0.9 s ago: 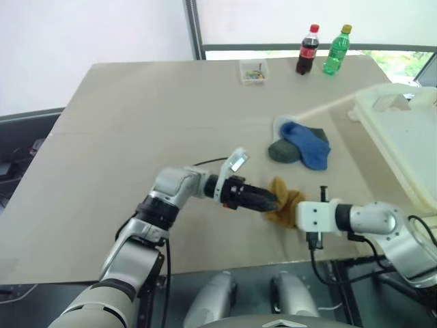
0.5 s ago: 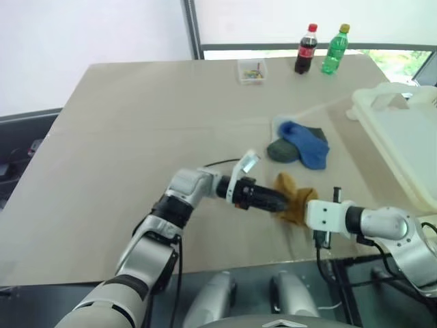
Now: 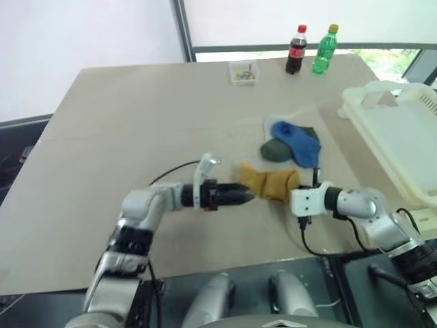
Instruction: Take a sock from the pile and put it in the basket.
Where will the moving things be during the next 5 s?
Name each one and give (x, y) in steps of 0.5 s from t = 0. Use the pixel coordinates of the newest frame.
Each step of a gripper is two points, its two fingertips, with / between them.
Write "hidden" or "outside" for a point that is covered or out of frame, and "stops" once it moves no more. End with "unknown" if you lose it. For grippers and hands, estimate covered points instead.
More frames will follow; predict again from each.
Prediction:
mustard yellow sock: (271, 184) (265, 187) (265, 187) (266, 187) (266, 187) (266, 187) (266, 187) (268, 187) (271, 186) (276, 186) (281, 186)
left gripper: (251, 189)/(255, 197) (230, 194)/(239, 202) (226, 195)/(235, 202) (223, 191)/(232, 197) (218, 186)/(228, 192) (217, 182)/(225, 187) (225, 188)/(231, 192) (234, 191)/(237, 193) (247, 181)/(249, 183) (265, 178)/(266, 180) (287, 179)/(288, 182)
right gripper: (290, 194)/(290, 189) (292, 194)/(293, 189) (266, 182)/(266, 178) (268, 184)/(267, 180) (272, 191)/(272, 187) (276, 191)/(276, 186) (278, 188)/(279, 184) (277, 188)/(278, 185) (278, 188)/(278, 185) (279, 189)/(280, 186) (282, 191)/(283, 187)

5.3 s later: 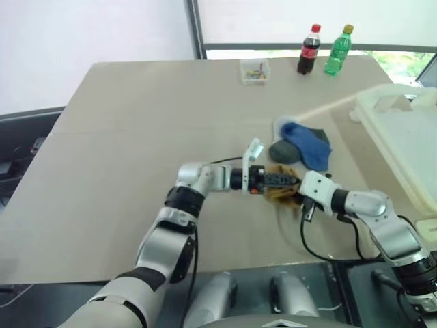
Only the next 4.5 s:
mustard yellow sock: (285, 187) (289, 191) (289, 193) (288, 193) (288, 193) (291, 195) (303, 173) (314, 151) (401, 93) (402, 124)
left gripper: (300, 180)/(300, 182) (300, 189)/(304, 196) (295, 194)/(301, 206) (283, 191)/(290, 205) (266, 183)/(274, 199) (252, 178)/(261, 194) (254, 170)/(263, 187) (255, 162)/(266, 179) (258, 156)/(269, 174) (260, 147)/(272, 166)
right gripper: (283, 191)/(284, 188) (298, 182)/(299, 179) (296, 180)/(296, 176) (287, 185)/(290, 179) (283, 188)/(293, 180) (281, 191)/(294, 182) (295, 170)/(305, 162) (309, 148)/(315, 143) (398, 91)/(403, 85) (398, 123)/(404, 116)

